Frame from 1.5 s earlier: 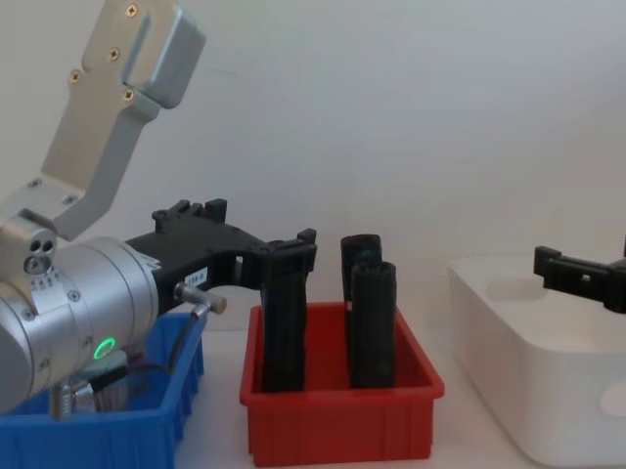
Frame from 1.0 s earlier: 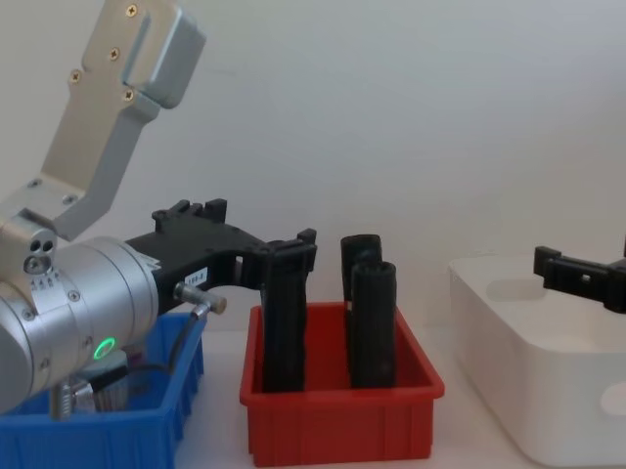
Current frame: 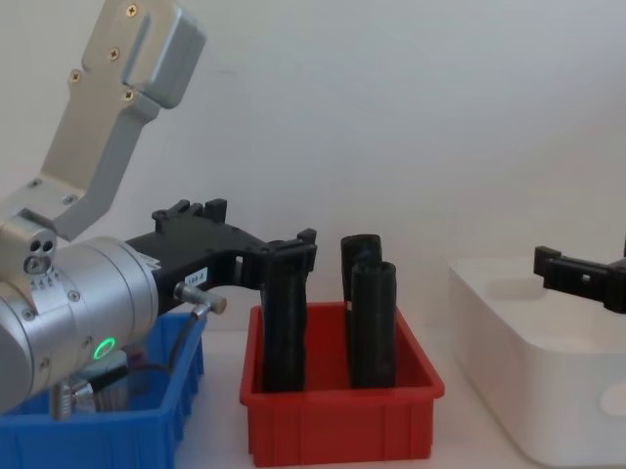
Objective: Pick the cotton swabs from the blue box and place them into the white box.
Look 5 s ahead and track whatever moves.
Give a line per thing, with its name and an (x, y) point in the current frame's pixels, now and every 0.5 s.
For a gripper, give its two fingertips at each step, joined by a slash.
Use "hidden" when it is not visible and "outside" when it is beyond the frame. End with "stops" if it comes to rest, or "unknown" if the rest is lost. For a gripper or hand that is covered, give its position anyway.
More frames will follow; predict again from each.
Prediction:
clear swab jar with light blue lid: (101, 393) (101, 393) (101, 393) (101, 393) (101, 393) (101, 393) (99, 392) (93, 391) (83, 389) (87, 356) (139, 320)
left gripper: (308, 246)/(217, 211) (281, 248)/(193, 217) (254, 251)/(168, 223) (217, 274)/(135, 250) (179, 303)/(100, 284) (151, 329)/(75, 314) (140, 346)/(73, 334) (129, 358)/(79, 350) (116, 361)/(80, 354) (120, 323)/(87, 317) (174, 285)/(142, 279)

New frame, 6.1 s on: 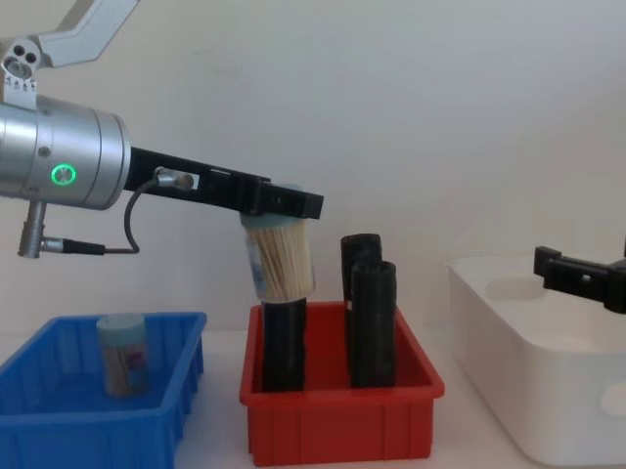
clear swab jar with light blue lid: (278, 244) (293, 244) (309, 243) (318, 242) (320, 242) (320, 242) (317, 242) (314, 242) (319, 241) (330, 239) (431, 231)
left gripper: (316, 206)/(288, 199) (333, 204)/(304, 197) (350, 202)/(320, 196) (360, 201)/(330, 194) (361, 201)/(331, 194) (362, 201)/(331, 194) (361, 201)/(331, 194) (360, 201)/(330, 194) (364, 202)/(320, 191) (371, 203)/(305, 186) (371, 203)/(305, 186)
right gripper: (543, 261)/(624, 244) (500, 266)/(582, 243) (457, 271)/(538, 242) (412, 278)/(492, 243) (362, 285)/(440, 246) (320, 291)/(394, 250) (308, 290)/(367, 252) (295, 289)/(341, 255) (296, 287)/(337, 255) (306, 284)/(347, 252) (402, 270)/(445, 244)

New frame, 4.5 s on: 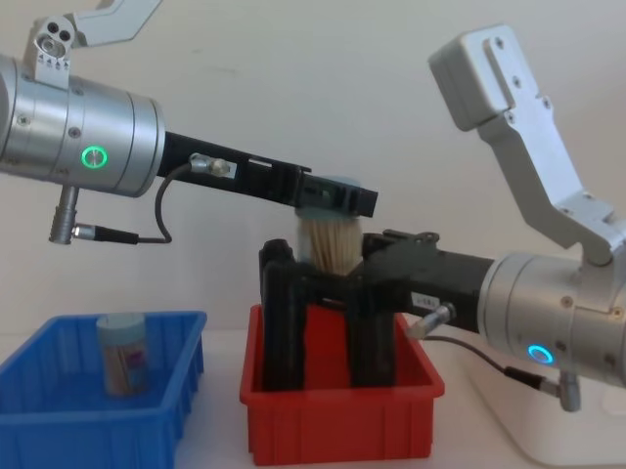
clear swab jar with light blue lid: (330, 239) (431, 231) (532, 222) (608, 227) (620, 263) (609, 341) (614, 396) stops
left gripper: (371, 203)/(305, 186) (371, 203)/(305, 186) (371, 203)/(305, 186) (371, 203)/(305, 186) (371, 203)/(305, 186) (371, 203)/(305, 186) (371, 203)/(305, 186) (371, 203)/(305, 186) (359, 223)/(291, 200) (341, 233)/(265, 204) (323, 243)/(239, 208)
right gripper: (306, 284)/(347, 252) (402, 270)/(445, 244) (499, 256)/(542, 236) (575, 255)/(617, 239) (593, 271)/(624, 255) (583, 276)/(624, 259) (576, 274)/(624, 257) (575, 271)/(624, 254) (568, 270)/(624, 253) (558, 266)/(624, 249) (547, 262)/(624, 246)

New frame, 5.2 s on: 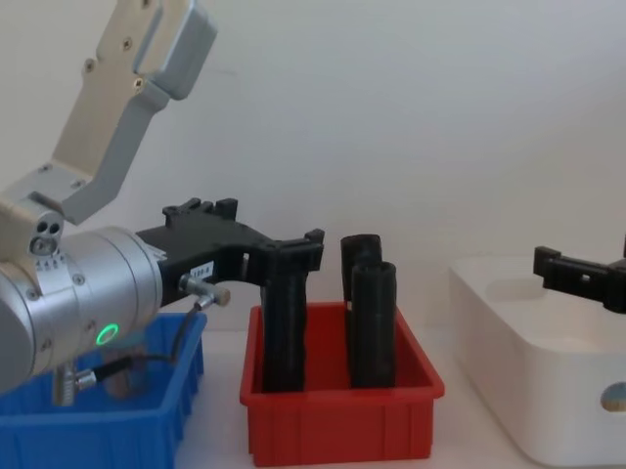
black roll of garbage bags: (373, 344) (373, 344) (373, 344) (373, 344) (373, 344) (373, 344) (373, 344) (373, 344) (375, 323) (377, 297) (379, 272)
right gripper: (543, 261)/(624, 244) (542, 261)/(624, 244) (536, 264)/(620, 245) (510, 273)/(592, 251) (463, 285)/(537, 260) (413, 298)/(478, 271) (380, 310)/(438, 283) (346, 323)/(397, 295) (343, 301)/(390, 277) (348, 271)/(391, 251) (353, 240)/(391, 226)

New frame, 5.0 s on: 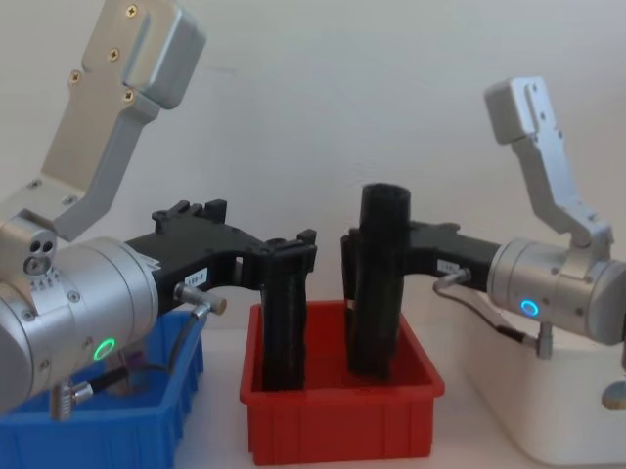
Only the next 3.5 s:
black roll of garbage bags: (379, 272) (421, 205) (494, 193) (528, 242) (537, 330) (544, 352) (546, 352) (550, 352)
right gripper: (353, 240)/(391, 226) (395, 173)/(433, 161) (468, 159)/(508, 149) (506, 161)/(556, 150) (522, 173)/(587, 162) (523, 175)/(603, 163) stops

